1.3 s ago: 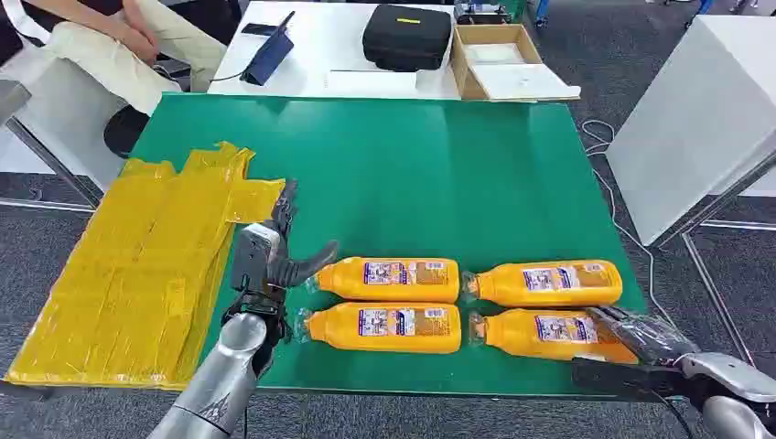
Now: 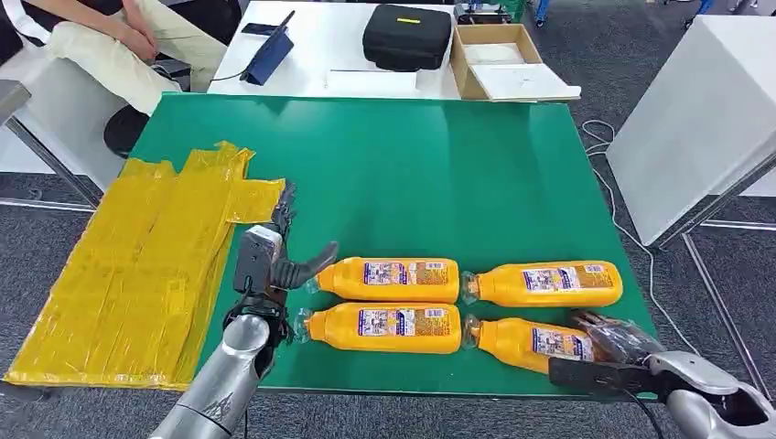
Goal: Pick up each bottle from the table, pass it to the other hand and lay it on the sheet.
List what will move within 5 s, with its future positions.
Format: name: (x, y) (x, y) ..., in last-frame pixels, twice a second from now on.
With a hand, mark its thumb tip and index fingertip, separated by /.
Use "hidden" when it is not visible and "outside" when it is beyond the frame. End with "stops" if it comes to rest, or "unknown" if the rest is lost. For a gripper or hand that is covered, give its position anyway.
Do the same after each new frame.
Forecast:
orange juice bottle: (548, 346) (545, 347) (542, 349) (538, 350) (543, 298) (507, 269) (486, 192) (471, 166) (441, 155) (377, 153) (353, 159)
left robot hand: (335, 245)/(291, 183) (336, 245)/(293, 184) (338, 245)/(294, 184) (339, 245)/(296, 184) (326, 245)/(284, 189) (327, 251)/(285, 190) (347, 225)/(301, 153) (365, 209)/(322, 127) (383, 197)/(343, 108) (388, 188)/(335, 111) (384, 184)/(328, 114)
right robot hand: (565, 375)/(572, 317) (564, 376)/(572, 321) (563, 376)/(571, 325) (561, 377)/(570, 329) (574, 330)/(582, 276) (540, 310)/(547, 250) (484, 250)/(528, 196) (454, 226)/(510, 180) (419, 217)/(477, 175) (370, 225)/(417, 173) (351, 229)/(395, 176)

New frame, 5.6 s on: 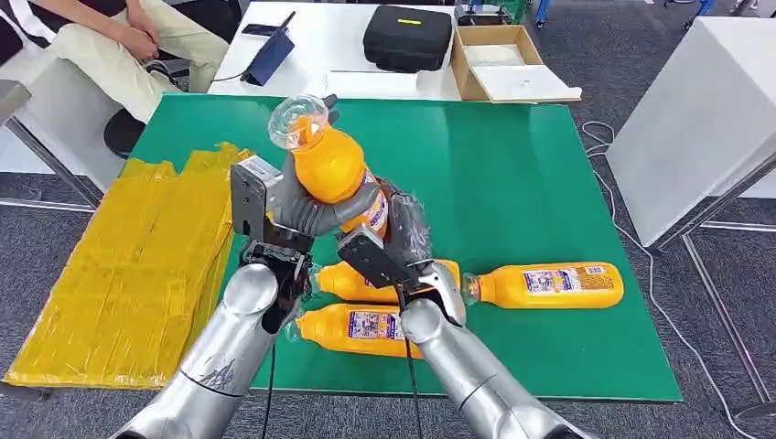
orange juice bottle: (336, 172) (335, 172) (335, 173) (335, 173) (333, 175) (312, 179) (272, 191) (249, 208) (227, 228) (209, 248) (193, 258)
left robot hand: (375, 187)/(332, 98) (373, 188)/(333, 99) (372, 184)/(360, 129) (372, 184)/(355, 132) (370, 186)/(353, 134) (346, 185)/(327, 136) (301, 195)/(280, 148) (271, 225)/(256, 172) (246, 253)/(243, 197) (227, 279)/(243, 225) (210, 295)/(240, 242)
right robot hand: (342, 235)/(378, 181) (341, 235)/(377, 181) (341, 235)/(377, 181) (341, 235)/(377, 181) (338, 244)/(373, 172) (359, 242)/(400, 156) (440, 227)/(504, 139) (553, 211)/(650, 131) (617, 203)/(729, 126) (624, 203)/(730, 124) (609, 205)/(699, 127)

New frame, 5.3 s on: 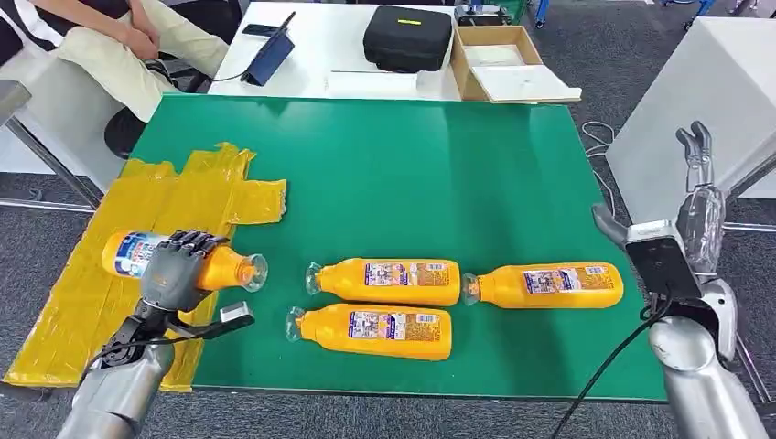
orange juice bottle: (182, 261) (178, 262) (175, 270) (171, 280) (171, 280) (174, 274) (173, 257) (173, 215) (188, 171) (200, 141) (207, 128)
left robot hand: (200, 295)/(228, 240) (198, 295)/(223, 240) (198, 300)/(220, 246) (198, 306)/(217, 253) (199, 305)/(216, 250) (208, 298)/(217, 234) (210, 273)/(219, 215) (200, 235)/(207, 185) (199, 219)/(208, 166) (215, 221)/(218, 161) (265, 224)/(243, 145)
right robot hand: (597, 209)/(681, 132) (594, 210)/(678, 134) (586, 215)/(665, 141) (578, 220)/(651, 148) (573, 222)/(644, 149) (570, 224)/(639, 150) (565, 211)/(632, 137) (556, 208)/(620, 132) (555, 206)/(619, 129) (564, 204)/(616, 130) (589, 199)/(601, 132)

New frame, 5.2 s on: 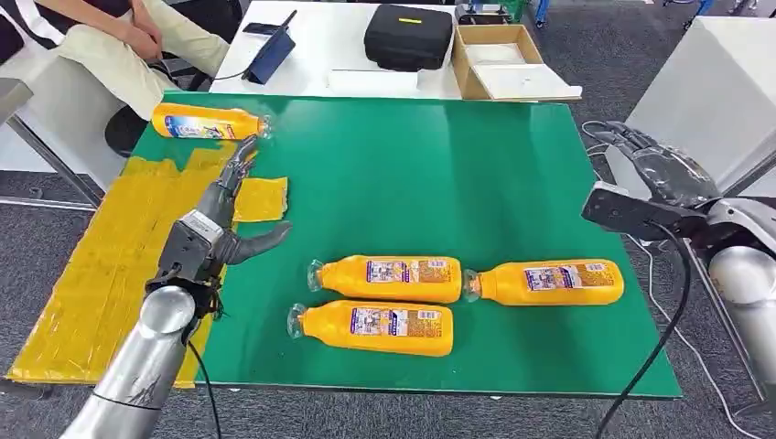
orange juice bottle: (210, 122) (207, 130) (204, 137) stops
right robot hand: (601, 196)/(594, 132) (589, 208)/(579, 147) (576, 225)/(566, 170) (574, 248)/(563, 196) (578, 263)/(569, 210) (572, 274)/(568, 219) (567, 285)/(567, 229) (561, 292)/(562, 235) (561, 301)/(557, 241) (564, 307)/(555, 247) (561, 312)/(555, 252)

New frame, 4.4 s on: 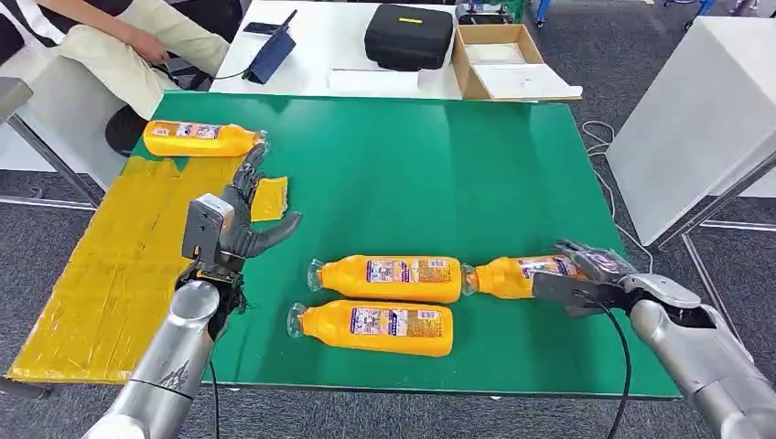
orange juice bottle: (541, 276) (540, 283) (539, 288) (539, 288) (534, 275) (525, 255) (514, 226) (503, 193) (471, 175) (450, 167) (447, 167)
left robot hand: (301, 216)/(263, 146) (301, 219)/(263, 149) (299, 221)/(261, 153) (294, 222)/(254, 156) (291, 223)/(251, 158) (287, 226)/(247, 163) (292, 234)/(253, 173) (302, 246)/(264, 184) (323, 232)/(287, 166) (337, 223)/(301, 153) (338, 222)/(301, 152)
right robot hand: (564, 307)/(555, 246) (562, 311)/(555, 251) (560, 314)/(555, 254) (558, 313)/(552, 253) (551, 305)/(552, 254) (538, 288)/(552, 244) (522, 268)/(546, 223) (504, 248)/(538, 199) (462, 228)/(507, 182) (436, 217)/(487, 172) (433, 216)/(484, 171)

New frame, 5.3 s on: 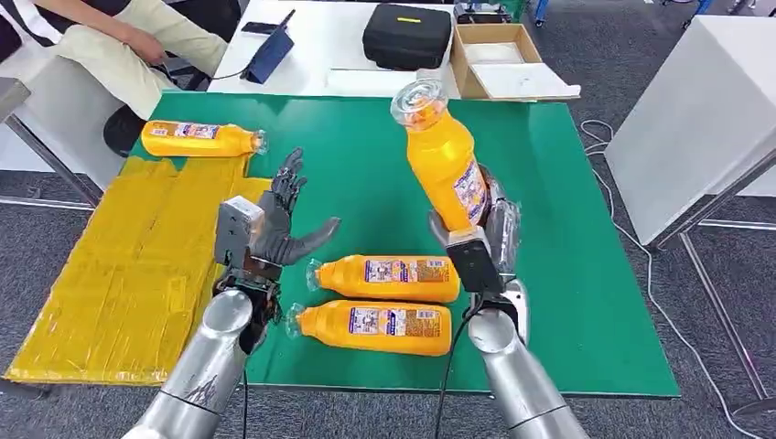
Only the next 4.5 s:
orange juice bottle: (446, 167) (335, 162) (323, 164) (323, 162) (331, 156) (337, 151) (336, 155) (322, 161) (307, 166) (300, 169)
left robot hand: (337, 221)/(299, 150) (332, 171)/(285, 75) (322, 167)/(280, 64) (326, 169)/(284, 70) (349, 184)/(301, 100) (367, 197)/(317, 124) (366, 204)/(325, 126) (365, 197)/(326, 118) (357, 192)/(319, 116) (349, 189)/(325, 135)
right robot hand: (432, 216)/(483, 171) (337, 222)/(374, 163) (329, 223)/(366, 163) (329, 223)/(365, 161) (338, 222)/(372, 156) (344, 220)/(377, 152) (338, 219)/(372, 152) (328, 224)/(359, 156) (317, 226)/(346, 157) (312, 229)/(329, 149)

